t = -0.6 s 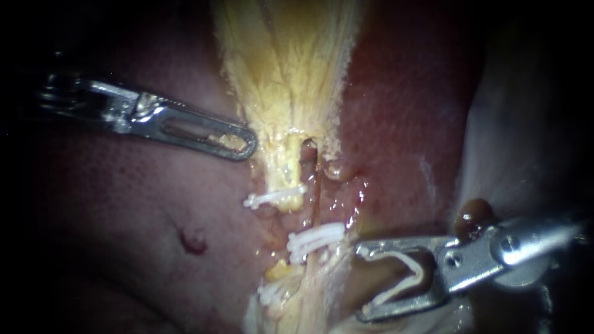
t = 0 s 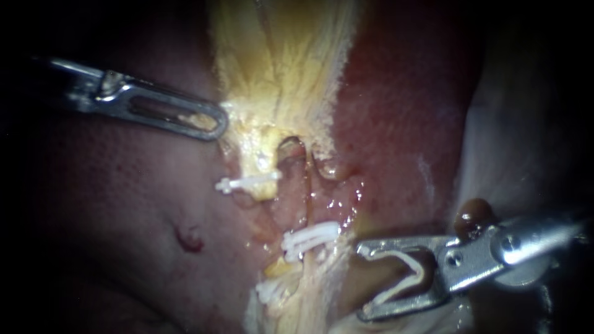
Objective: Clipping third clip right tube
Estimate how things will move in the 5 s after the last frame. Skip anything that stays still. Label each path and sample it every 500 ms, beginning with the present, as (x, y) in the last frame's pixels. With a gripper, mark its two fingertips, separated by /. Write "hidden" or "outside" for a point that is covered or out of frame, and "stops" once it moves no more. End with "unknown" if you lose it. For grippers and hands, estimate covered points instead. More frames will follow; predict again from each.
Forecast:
white surgical clip: (394, 279) (377, 251) (360, 222) (337, 188) (316, 175) (297, 175) (300, 180) stops
left gripper (forceps): (227, 122)/(225, 128) (218, 115)/(215, 120) (209, 107)/(206, 113) stops
right gripper (clip applier): (357, 249)/(359, 315) (343, 223)/(341, 286) (329, 197)/(324, 256) (309, 168)/(303, 222) (288, 156)/(283, 206) (267, 157)/(264, 202) (265, 164)/(268, 212) (264, 171)/(273, 221) (262, 171)/(271, 209) (260, 173)/(267, 197) (262, 184)/(265, 198)

